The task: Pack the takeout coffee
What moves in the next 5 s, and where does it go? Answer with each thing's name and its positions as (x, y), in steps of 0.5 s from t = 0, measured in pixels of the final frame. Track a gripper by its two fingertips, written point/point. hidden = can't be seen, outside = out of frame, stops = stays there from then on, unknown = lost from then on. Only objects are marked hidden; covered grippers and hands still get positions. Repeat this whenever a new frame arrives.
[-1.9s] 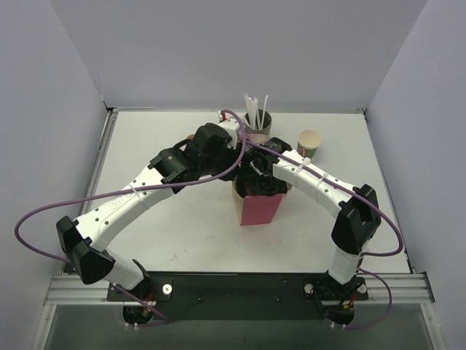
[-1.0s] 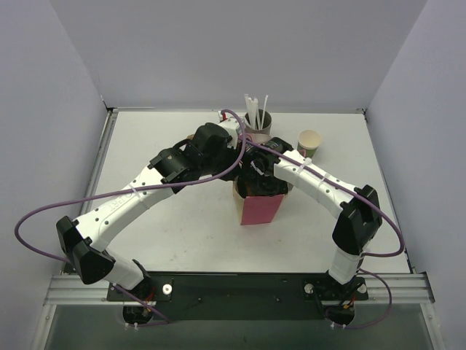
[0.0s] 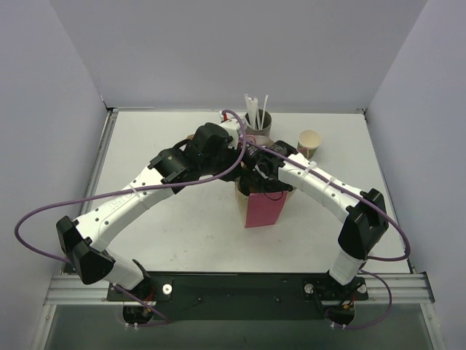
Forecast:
pink and tan paper bag: (263, 183) (263, 186) (263, 185) (262, 183) (260, 184) (257, 185) (254, 187) (253, 187) (251, 186) (253, 189) (252, 192)
robot's left gripper: (241, 171)/(241, 171) (240, 172)/(240, 172) (240, 172)/(240, 172) (238, 170)/(238, 170) (228, 167)/(228, 167) (231, 164)/(231, 164) stops
robot's right gripper: (252, 205)/(280, 197) (252, 207)/(279, 198) (252, 206)/(280, 198) (253, 204)/(281, 197) (253, 203)/(281, 196) (246, 191)/(275, 187) (244, 188)/(273, 185) (247, 185)/(277, 183) (252, 185)/(282, 183) (250, 190)/(277, 189) (247, 192)/(274, 191)

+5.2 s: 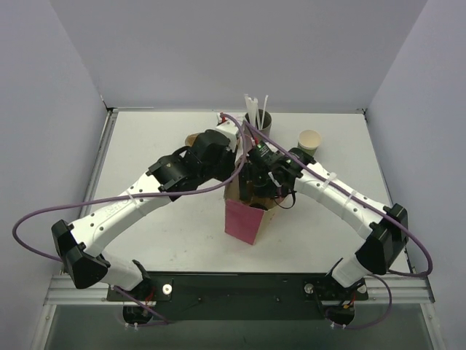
pink and tan paper bag: (252, 194) (252, 196) (251, 197) (239, 187) (235, 195) (237, 190) (230, 188) (226, 185) (225, 183) (223, 181) (221, 179)
coffee cup with black lid: (256, 211) hidden hidden (233, 198) hidden (236, 208) hidden (221, 195) (220, 195) (218, 194) (215, 193)
robot's left gripper: (234, 167)/(234, 167) (233, 175)/(233, 175) (233, 174)/(233, 174) (236, 164)/(236, 164) (227, 188)/(227, 188) (227, 162)/(227, 162) (219, 152)/(219, 152) (230, 163)/(230, 163) (222, 155)/(234, 162) (215, 170)/(230, 177) (209, 170)/(210, 170)
robot's right gripper: (242, 199)/(269, 198) (240, 211)/(267, 209) (249, 203)/(255, 202) (250, 189)/(255, 189) (251, 190)/(256, 190) (252, 187)/(257, 187) (238, 184)/(242, 185) (231, 182)/(234, 183) (226, 182)/(229, 183) (222, 183)/(224, 184) (222, 183)/(224, 184)

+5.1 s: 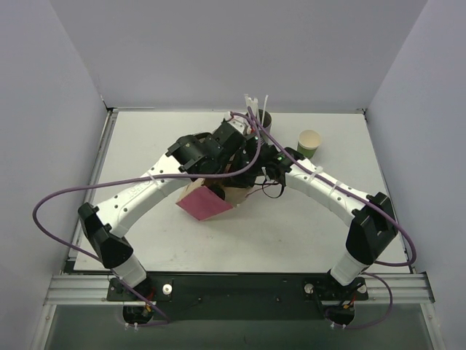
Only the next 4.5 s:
pink and tan paper bag: (221, 179) (214, 169) (218, 170) (225, 173) (223, 174) (218, 175) (220, 182) (215, 177) (222, 177) (228, 180)
robot's left gripper: (211, 166)/(211, 166) (218, 162)/(218, 162) (213, 172)/(213, 172) (213, 171)/(213, 171) (219, 172)/(219, 172) (219, 174)/(219, 174) (219, 169)/(219, 169) (220, 173)/(220, 173) (222, 172)/(222, 172) (224, 170)/(224, 170)
robot's right gripper: (222, 183)/(224, 184) (223, 181)/(226, 182) (225, 179)/(229, 181) (223, 185)/(228, 187) (219, 187)/(229, 191) (215, 185)/(229, 192) (214, 192)/(225, 197) (208, 192)/(222, 199) (206, 190)/(220, 196) (214, 191)/(225, 195)

